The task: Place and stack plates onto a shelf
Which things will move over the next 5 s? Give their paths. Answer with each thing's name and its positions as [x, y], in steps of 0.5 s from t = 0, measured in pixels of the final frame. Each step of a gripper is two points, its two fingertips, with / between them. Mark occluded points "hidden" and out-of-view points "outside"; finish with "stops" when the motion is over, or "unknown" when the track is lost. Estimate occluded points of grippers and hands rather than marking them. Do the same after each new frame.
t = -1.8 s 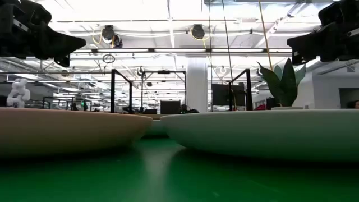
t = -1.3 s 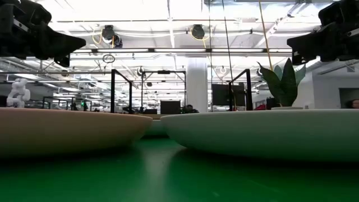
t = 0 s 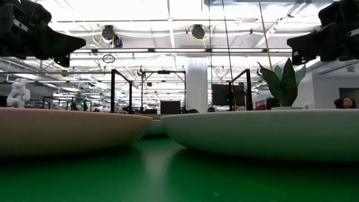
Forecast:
robot's left gripper: [84, 41]/[84, 41] [84, 41]/[84, 41] [84, 41]/[84, 41] [84, 41]/[84, 41] [84, 41]/[84, 41] [84, 42]/[84, 42] [84, 42]/[84, 42] [80, 36]/[80, 36] [87, 6]/[86, 4] outside outside
robot's right gripper: [289, 47]/[289, 47] [289, 40]/[289, 40] [287, 29]/[287, 29] outside outside outside [245, 19]/[244, 20] [270, 77]/[268, 77] [266, 88]/[263, 88] [282, 92]/[277, 92] [288, 109]/[276, 107]

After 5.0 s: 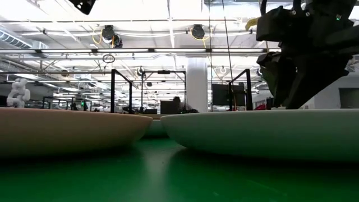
pink plate: hidden hidden hidden [231, 103] [205, 65] [193, 52] [202, 71] [210, 89] [213, 101] [215, 107] [217, 108]
robot's right gripper: [288, 107]/[276, 105] [283, 121]/[277, 119] [279, 124]/[279, 123] [261, 105]/[261, 105] [223, 51]/[223, 51] [194, 48]/[194, 48] [203, 70]/[203, 70] [205, 83]/[205, 83] [210, 97]/[210, 97] [212, 101]/[212, 101] [215, 103]/[215, 103]

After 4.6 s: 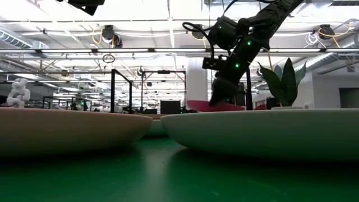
pale green plate: [143, 127] [143, 127] [143, 127] [143, 127] [143, 127] [143, 127] [143, 127] [143, 126] [147, 98] [156, 76] [159, 76]
robot's left gripper: [104, 1]/outside [104, 1]/outside [104, 1]/outside [104, 8]/[103, 7] [108, 66]/[96, 65] [89, 105]/[68, 110] [92, 127]/[74, 134] [87, 129]/[84, 131] [100, 110]/[98, 111] [136, 81]/[135, 81] [151, 78]/[151, 78]
robot's right gripper: [213, 101]/[213, 101] [215, 103]/[215, 103] [214, 102]/[215, 100] [209, 62]/[210, 62] [216, 44]/[214, 45] [215, 45]/[214, 46] [216, 45]/[215, 46] [216, 46]/[215, 46] [217, 46]/[215, 47] [215, 44]/[213, 45] [216, 48]/[215, 47]

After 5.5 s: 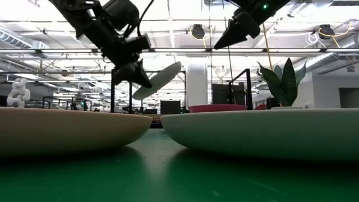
pale green plate: [157, 81] [156, 93] [155, 101] [155, 106] [157, 109] stops
robot's left gripper: [152, 86]/[152, 86] [152, 97]/[152, 97] [146, 111]/[146, 112] [147, 109]/[147, 110] [148, 107]/[147, 111] [147, 106]/[147, 110] [147, 105]/[147, 110] [146, 68]/[146, 73] [127, 19]/[128, 18] [124, 19]/[125, 18] [120, 28]/[120, 25]
robot's right gripper: [216, 45]/[216, 43] [213, 42]/[214, 40] [214, 42]/[214, 41] [214, 42]/[214, 41] [214, 42]/[214, 41] [214, 42]/[214, 41] [214, 42]/[214, 41] [214, 43]/[215, 42] [217, 43]/[218, 43] [226, 43]/[226, 44] [264, 60]/[266, 62]

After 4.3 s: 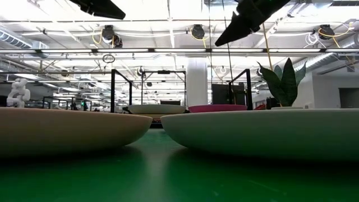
cream plate: hidden hidden hidden hidden hidden hidden [259, 80] [226, 68] [201, 64] [206, 86] [215, 98]
robot's left gripper: [124, 17]/[126, 16] [122, 25]/[122, 23] [119, 29]/[118, 25] [125, 19]/[124, 15] [126, 16]/[125, 12] [126, 16]/[125, 12] [126, 17]/[125, 13] [125, 20]/[124, 15] [124, 31]/[124, 26] [120, 36]/[120, 31] [120, 34]/[119, 29]
robot's right gripper: [218, 42]/[218, 42] [248, 48]/[249, 51] [273, 84]/[277, 85] [297, 111]/[303, 111] [316, 124]/[318, 123] [307, 101]/[307, 101] [265, 54]/[265, 54] [218, 33]/[218, 33] [199, 62]/[199, 62] [204, 85]/[204, 85] [213, 95]/[213, 95]

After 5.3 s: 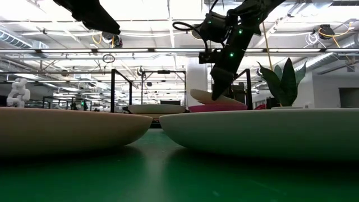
cream plate: [218, 99] [215, 104] [213, 103] [213, 103] [214, 103] [215, 103] [214, 104] stops
robot's left gripper: [121, 33]/[120, 28] [122, 31]/[121, 26] [122, 31]/[121, 26] [122, 31]/[121, 26] [122, 31]/[121, 26] [122, 30]/[121, 26] [122, 30]/[121, 25] [121, 30]/[119, 24] [73, 39]/[59, 24] outside outside
robot's right gripper: [215, 97]/[215, 97] [211, 101]/[211, 101] [210, 101]/[210, 101] [212, 101]/[212, 101] [207, 98]/[207, 97] [213, 100]/[213, 100] [209, 96]/[210, 94] [204, 47]/[205, 47] [208, 26]/[208, 27] [207, 21]/[207, 23] [205, 19]/[205, 20]

